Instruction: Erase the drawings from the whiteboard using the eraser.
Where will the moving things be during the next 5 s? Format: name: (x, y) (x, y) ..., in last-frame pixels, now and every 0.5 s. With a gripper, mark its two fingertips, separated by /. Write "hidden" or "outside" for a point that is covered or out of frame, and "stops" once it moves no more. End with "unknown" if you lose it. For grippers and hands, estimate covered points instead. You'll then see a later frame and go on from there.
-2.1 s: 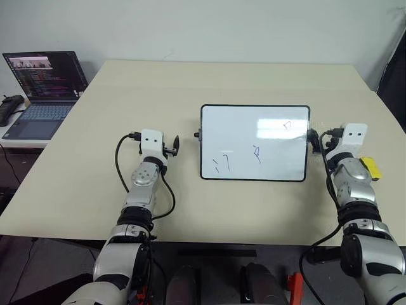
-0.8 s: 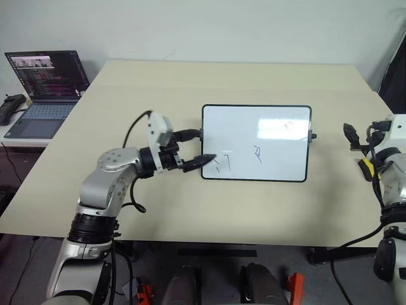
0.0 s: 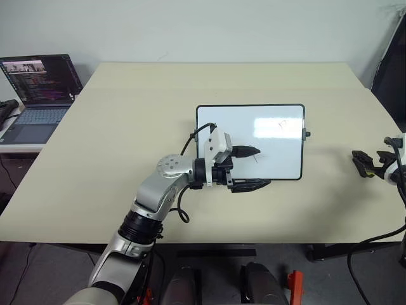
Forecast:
yellow and black eraser: (363, 166) (363, 165) (362, 163) (361, 154) (354, 109) (274, 111) (221, 140) (218, 153) (219, 157) (216, 171) (211, 184)
left gripper: (271, 182)/(261, 151) (274, 186)/(263, 156) (275, 186)/(264, 156) (266, 183)/(255, 154) (225, 170)/(213, 144) (189, 177)/(177, 151) (187, 185)/(176, 159) (185, 191)/(174, 165) stops
right gripper: (352, 151)/(377, 151) (349, 155)/(372, 155) (352, 162)/(370, 162) (357, 155)/(366, 151) (353, 114)/(364, 107) (271, 120)/(283, 106) (216, 146)/(225, 134) (214, 158)/(222, 147) (215, 161)/(222, 151) (213, 176)/(219, 166) (209, 189)/(214, 179)

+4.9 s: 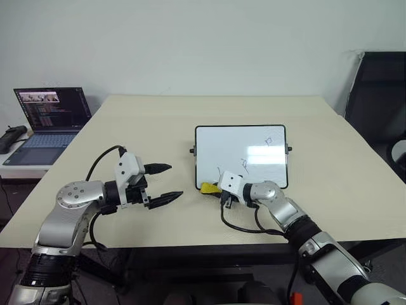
yellow and black eraser: (212, 189) (209, 167) (226, 139) (224, 159) (221, 180) (226, 172) (241, 155) (261, 140) (268, 135) (260, 135) (250, 160)
left gripper: (183, 192)/(172, 166) (185, 189)/(173, 164) (187, 189)/(176, 163) (189, 188)/(178, 161) (190, 186)/(180, 159) (192, 181)/(181, 155) (196, 175)/(184, 149) (198, 170)/(186, 144) (200, 171)/(188, 144) (203, 175)/(192, 147) (202, 176)/(191, 147)
right gripper: (209, 194)/(214, 184) (207, 172)/(213, 161) (222, 144)/(230, 134) (220, 164)/(227, 153) (217, 186)/(222, 174) (221, 177)/(227, 166) (235, 161)/(243, 149) (256, 146)/(266, 135) (262, 142)/(272, 132) (255, 140)/(263, 130) (246, 165)/(252, 154)

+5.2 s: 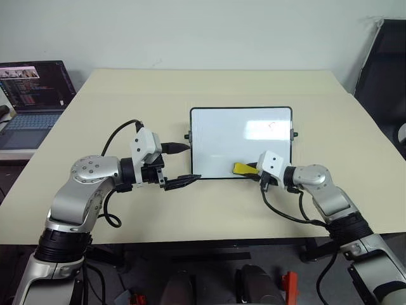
yellow and black eraser: (246, 170) (253, 159) (285, 146) (305, 122) (302, 113) (294, 108) (288, 119) (282, 131) (303, 113) (355, 86) (353, 155)
left gripper: (202, 176)/(190, 147) (201, 172)/(190, 143) (200, 161)/(189, 131) (199, 154)/(188, 124) (198, 152)/(186, 123) (197, 151)/(185, 122) (197, 151)/(186, 122) (198, 152)/(187, 123) (210, 151)/(198, 122) (240, 155)/(228, 127) (258, 173)/(248, 144)
right gripper: (242, 175)/(247, 164) (249, 165)/(255, 154) (280, 152)/(288, 140) (300, 129)/(310, 117) (297, 119)/(307, 108) (289, 114)/(299, 103) (284, 124)/(293, 114) (279, 135)/(287, 126) (302, 119)/(311, 110) (355, 96)/(367, 87) (350, 157)/(361, 153)

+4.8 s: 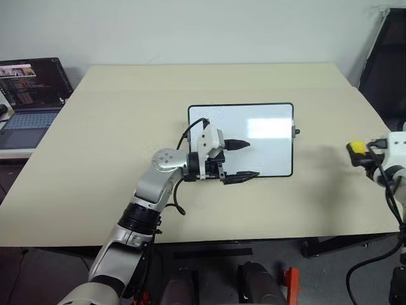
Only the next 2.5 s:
yellow and black eraser: (357, 153) (346, 157) (346, 157) (349, 159) stops
left gripper: (260, 173)/(251, 144) (255, 173)/(245, 145) (193, 118)/(171, 107) (176, 146)/(154, 140) (173, 147)/(152, 142) (176, 144)/(154, 139)
right gripper: (356, 158)/(366, 153) (340, 157)/(353, 153) (347, 126)/(375, 125) (349, 153)/(372, 154) (354, 152)/(378, 154) (357, 151)/(381, 152)

